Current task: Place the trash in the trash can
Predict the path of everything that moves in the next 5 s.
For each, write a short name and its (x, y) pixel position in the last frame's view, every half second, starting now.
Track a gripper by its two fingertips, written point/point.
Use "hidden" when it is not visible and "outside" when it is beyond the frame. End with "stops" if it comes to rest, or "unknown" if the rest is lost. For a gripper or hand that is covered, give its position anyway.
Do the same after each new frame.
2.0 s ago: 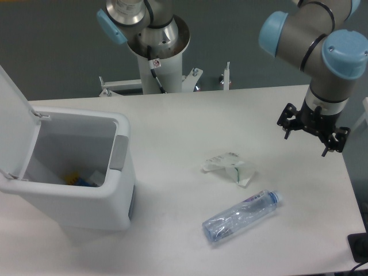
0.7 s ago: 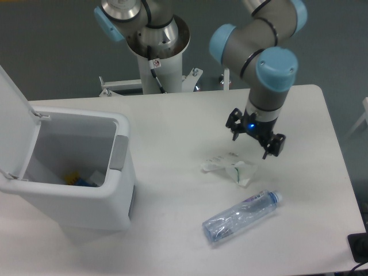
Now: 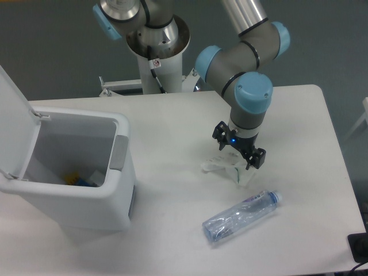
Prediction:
crumpled white wrapper: (231, 168) (223, 164) (223, 169) (227, 180) (227, 194) (217, 202) (155, 177) (92, 148) (89, 159) (94, 175) (94, 175)
gripper: (246, 167)/(222, 149) (239, 164)/(224, 153) (232, 159)/(232, 159) (237, 161)/(237, 161) (240, 173)/(240, 173) (229, 180)/(229, 180) (176, 154)/(176, 154) (105, 123)/(105, 123) (110, 133)/(74, 107) (150, 159)/(110, 137) (245, 187)/(202, 172)

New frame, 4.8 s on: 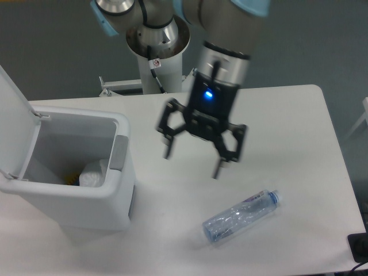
clear plastic bottle: (241, 217) (241, 217) (241, 217) (241, 217) (241, 217) (241, 217) (241, 215) (239, 208) (238, 208) (231, 211) (216, 212)
gripper: (211, 174)/(167, 155) (254, 200)/(218, 181) (247, 216)/(216, 196) (245, 221)/(215, 201) (237, 235)/(209, 213) (228, 235)/(203, 214) (223, 243)/(200, 222) (222, 238)/(209, 227) (218, 237)/(209, 230) (219, 238)/(208, 231) (211, 227)/(197, 218)

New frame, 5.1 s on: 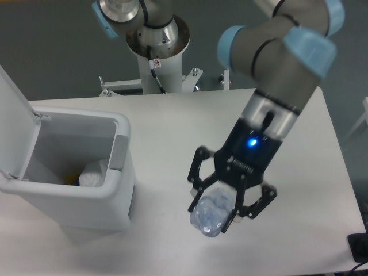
clear plastic bottle: (214, 211) (192, 180) (159, 148) (110, 127) (67, 134) (54, 152) (74, 167) (83, 175) stops
gripper: (210, 225)/(195, 215) (198, 194)/(182, 180) (167, 149)/(151, 132) (111, 115)/(99, 95) (64, 127)/(54, 109) (41, 157)/(31, 139) (52, 156)/(31, 113) (108, 151)/(76, 110) (221, 184)/(174, 157) (280, 188)/(236, 175) (304, 160)/(265, 146)

